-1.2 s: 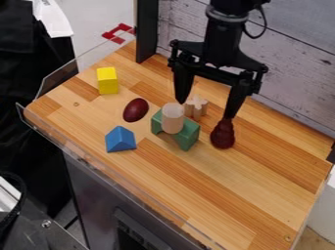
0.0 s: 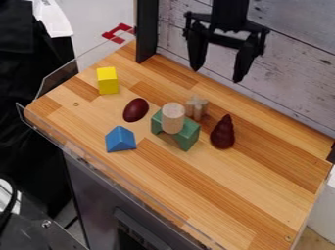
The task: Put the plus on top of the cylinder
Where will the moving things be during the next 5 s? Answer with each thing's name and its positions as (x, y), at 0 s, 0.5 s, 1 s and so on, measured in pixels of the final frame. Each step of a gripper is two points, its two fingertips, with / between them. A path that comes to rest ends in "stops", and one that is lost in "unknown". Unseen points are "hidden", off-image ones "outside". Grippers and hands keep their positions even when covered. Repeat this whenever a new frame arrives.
wooden plus-shaped block: (196, 107) (196, 107) (196, 107) (196, 107) (192, 107) (185, 106) (181, 91) (172, 82) (164, 92) (166, 102) (172, 101)
black robot gripper: (195, 71)/(237, 82) (183, 89)/(220, 103) (176, 99)/(211, 114) (178, 105)/(211, 119) (175, 106)/(205, 114) (175, 105)/(198, 112) (172, 91)/(193, 98) (162, 83)/(186, 91) (154, 94)/(178, 102) (156, 103)/(180, 110) (162, 103)/(186, 109)

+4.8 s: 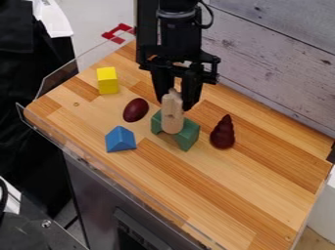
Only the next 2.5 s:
black robot gripper: (163, 104)/(186, 111) (161, 101)/(185, 107) (159, 99)/(184, 105) (154, 94)/(184, 101) (149, 78)/(191, 86) (133, 56)/(176, 64)

